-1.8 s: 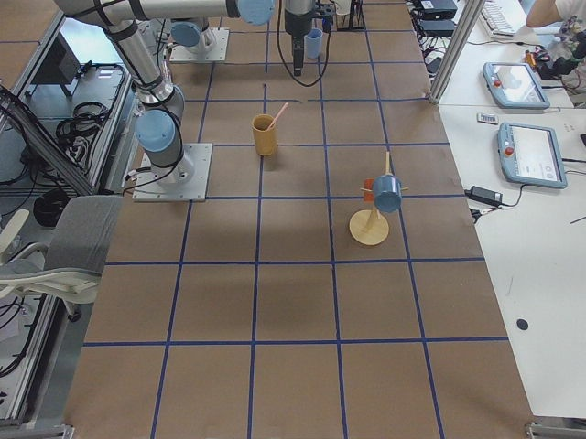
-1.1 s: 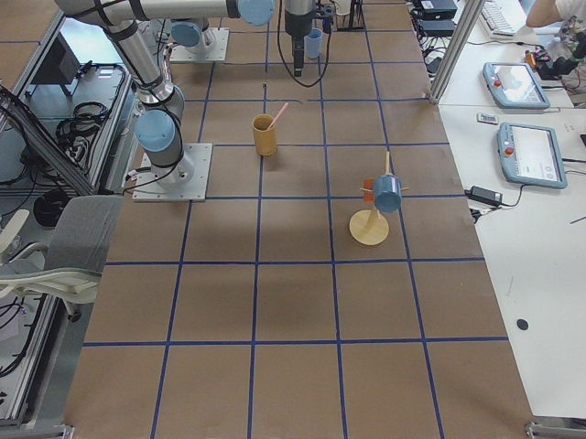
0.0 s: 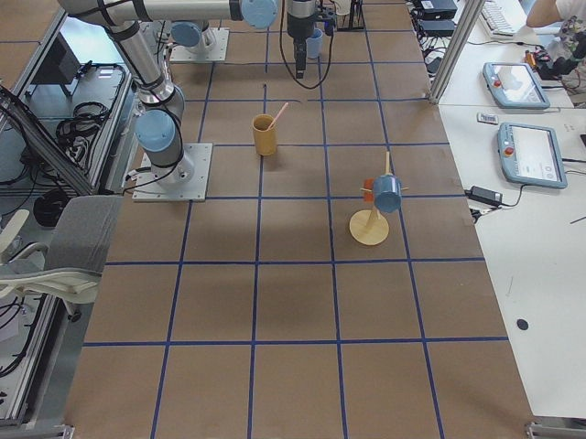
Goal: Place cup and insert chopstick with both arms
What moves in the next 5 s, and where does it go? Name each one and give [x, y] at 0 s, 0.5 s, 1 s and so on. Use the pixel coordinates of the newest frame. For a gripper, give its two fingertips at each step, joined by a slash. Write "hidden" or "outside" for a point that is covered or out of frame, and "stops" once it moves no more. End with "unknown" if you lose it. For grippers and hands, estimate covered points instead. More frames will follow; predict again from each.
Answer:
light blue cup: [313, 43] [313, 43] [313, 43] [313, 43] [313, 43] [314, 44] [317, 51] [320, 60] [328, 76] [327, 85] [326, 88]
robot's left gripper: outside outside outside [310, 14]/[312, 25] [310, 36]/[311, 48] [313, 45]/[313, 51] [319, 47]/[319, 47] [322, 63]/[322, 64] [332, 80]/[332, 81] [327, 85]/[327, 87] [329, 57]/[331, 69]
robot's right gripper: [299, 60]/[300, 78] [299, 62]/[300, 79] [296, 76]/[299, 94] [291, 88]/[297, 105] [287, 99]/[292, 115] [285, 110]/[287, 120] [282, 112]/[284, 120] [282, 112]/[283, 119] [283, 114]/[283, 115] [283, 110]/[283, 111] [289, 97]/[289, 99]

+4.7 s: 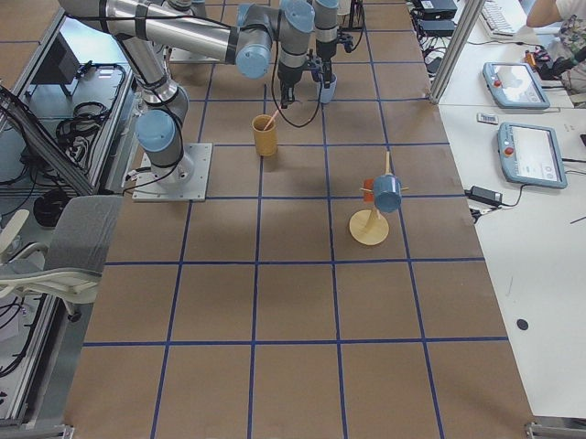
pink chopstick: [272, 120] [278, 109] [291, 93] [308, 73] [326, 54] [329, 52] [328, 56] [327, 60] [324, 67] [323, 80] [322, 84]
robot's left gripper: [326, 81]/[328, 87] [328, 44]/[330, 56] [314, 5]/[317, 17] outside/[312, 4] outside stops
robot's right gripper: [284, 106]/[284, 108] [292, 92]/[292, 94] [303, 76]/[303, 78] [332, 54]/[332, 56] [338, 31]/[338, 32] [336, 26]/[336, 28] [334, 34]/[334, 36] [331, 41]/[332, 43] [331, 42]/[331, 44] [330, 33]/[333, 47] [323, 28]/[326, 44]

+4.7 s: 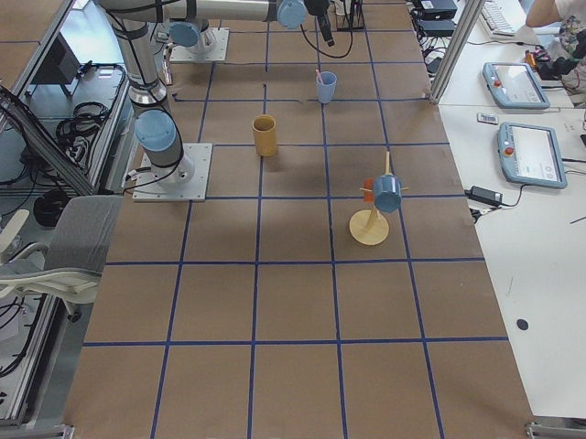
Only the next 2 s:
robot's right gripper: [329, 30]/[332, 46] [318, 26]/[321, 42] [307, 32]/[308, 48] [306, 50]/[306, 67] [306, 54]/[306, 71]

